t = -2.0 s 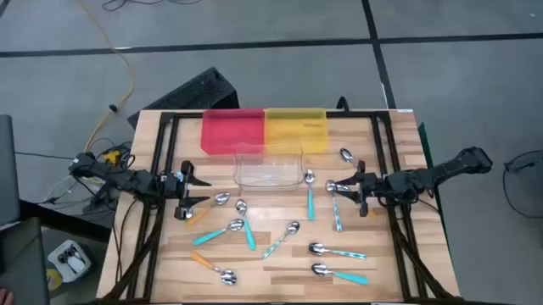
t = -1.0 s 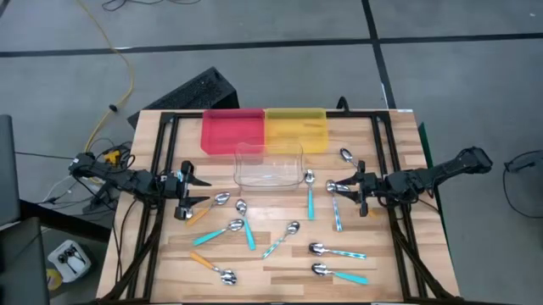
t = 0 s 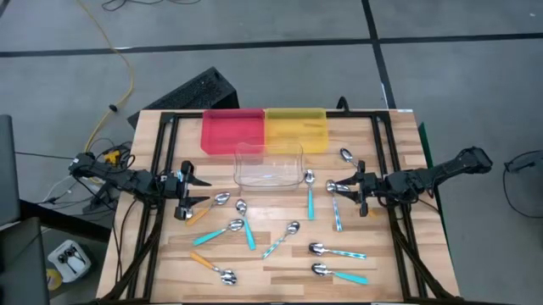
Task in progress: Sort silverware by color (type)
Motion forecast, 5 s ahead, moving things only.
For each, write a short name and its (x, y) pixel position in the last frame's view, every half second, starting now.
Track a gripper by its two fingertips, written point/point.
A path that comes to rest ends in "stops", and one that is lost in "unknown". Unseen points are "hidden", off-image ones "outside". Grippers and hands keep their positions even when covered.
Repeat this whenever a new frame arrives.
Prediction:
robot's left gripper: (212, 187)/(210, 198) (212, 187)/(210, 198) (212, 187)/(210, 198) (212, 187)/(210, 197) (211, 182)/(210, 192) (207, 175)/(206, 184) (204, 164)/(204, 173) (204, 163)/(205, 172) (205, 165)/(206, 174) stops
robot's right gripper: (335, 191)/(335, 183) (335, 191)/(335, 183) (335, 191)/(335, 183) (336, 188)/(336, 180) (336, 183)/(336, 176) (343, 160)/(344, 153) (355, 146)/(361, 142) (359, 163)/(368, 156) (353, 162)/(362, 155) (354, 168)/(362, 162) (349, 165)/(357, 160)

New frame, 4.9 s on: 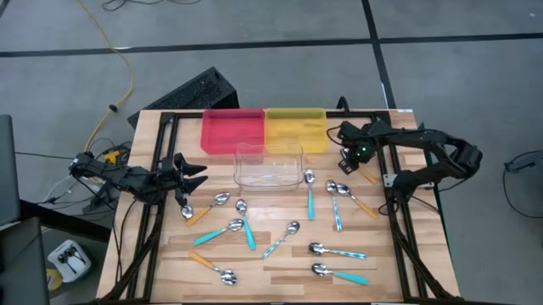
orange-handled spoon: (359, 167) (359, 167) (358, 168) (354, 163) (346, 137) (325, 111) (306, 110) (300, 117) (299, 122) (298, 127) (294, 126)
robot's right gripper: (352, 167)/(360, 161) (352, 168)/(360, 162) (355, 166)/(357, 165) (354, 163)/(355, 162) (345, 136)/(346, 135) (309, 99)/(310, 98) (294, 100)/(295, 99) (292, 123)/(293, 122) (290, 125)/(291, 124) stops

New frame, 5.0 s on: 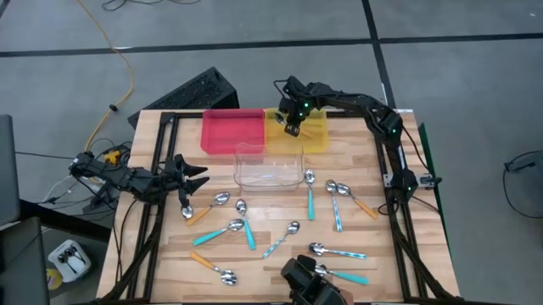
robot's left gripper: (208, 169)/(209, 178) (208, 170)/(209, 178) (208, 170)/(209, 178) (208, 170)/(209, 178) (208, 172)/(210, 180) (212, 180)/(213, 188) (216, 195)/(216, 203) (212, 193)/(214, 202) (204, 194)/(207, 202) (216, 205)/(216, 215) (224, 220)/(224, 230)
robot's right gripper: (286, 126)/(287, 124) (286, 127)/(287, 125) (287, 128)/(288, 124) (295, 126)/(296, 122) (299, 121)/(300, 117) (308, 135)/(308, 130) (319, 168)/(319, 162) (320, 179)/(320, 173) (318, 188)/(319, 184) (314, 192)/(315, 187) (314, 197)/(315, 193)

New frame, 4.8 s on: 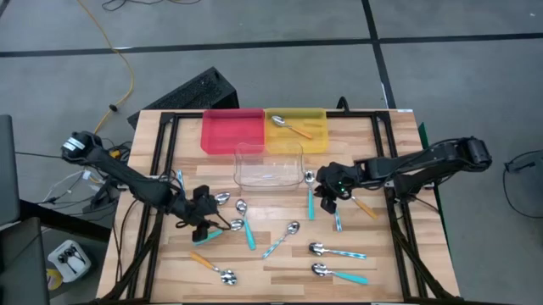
teal-handled spoon: (219, 232) (219, 232) (219, 232) (218, 231) (217, 227) (215, 228) (220, 216) (226, 203) (231, 204) stops
robot's left gripper: (219, 213)/(219, 223) (226, 216)/(227, 226) (228, 219)/(229, 229) (228, 221)/(229, 230) (227, 225)/(227, 225) (227, 223)/(227, 223) (227, 212)/(227, 212) (237, 202)/(237, 202) (242, 203)/(242, 203) stops
robot's right gripper: (313, 195)/(315, 190) (315, 201)/(315, 196) (315, 200)/(315, 195) (315, 200)/(316, 195) (315, 200)/(316, 195) (313, 198)/(314, 194) (295, 199)/(295, 191) (283, 194)/(283, 180) (260, 200)/(259, 186) (251, 210)/(247, 196) (250, 205)/(249, 201)

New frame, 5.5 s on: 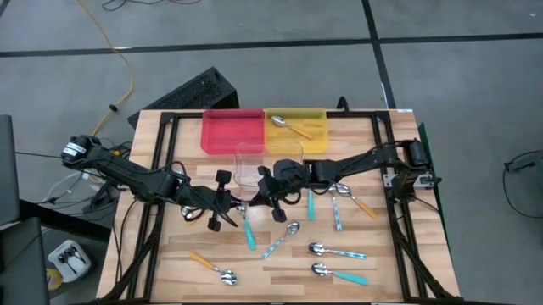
teal-handled spoon: (237, 201) (240, 198) (237, 164) (234, 130) (234, 120) (236, 127) (236, 129) (237, 128) (239, 127) (237, 132) (234, 137)
robot's left gripper: (242, 202)/(242, 203) (233, 189)/(232, 198) (215, 179)/(215, 190) (209, 177)/(209, 188) (207, 177)/(208, 188) (208, 176)/(208, 187) (208, 176)/(208, 187) (208, 176)/(208, 187) (208, 176)/(208, 187) (208, 176)/(208, 187) (208, 181)/(210, 191)
robot's right gripper: (249, 204)/(249, 203) (249, 201)/(249, 201) (244, 159)/(244, 159) (242, 127)/(242, 127) (240, 124)/(240, 124) (241, 129)/(241, 129) (240, 132)/(240, 132) (241, 129)/(241, 128) (241, 128)/(241, 128) (241, 128)/(242, 126) (250, 109)/(250, 106)

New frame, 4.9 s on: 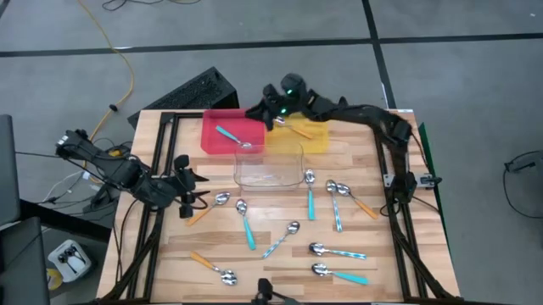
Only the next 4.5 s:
robot's left gripper: (209, 180)/(210, 190) (207, 186)/(209, 194) (199, 190)/(203, 198) (189, 196)/(196, 200) (185, 196)/(193, 199) (188, 194)/(196, 196) (204, 194)/(204, 194) (202, 194)/(202, 194) (189, 191)/(189, 191) (179, 198)/(179, 198)
robot's right gripper: (245, 116)/(246, 112) (287, 98)/(288, 92) (300, 115)/(301, 109) (295, 121)/(297, 115) (296, 122)/(297, 116) (298, 125)/(299, 119) stops

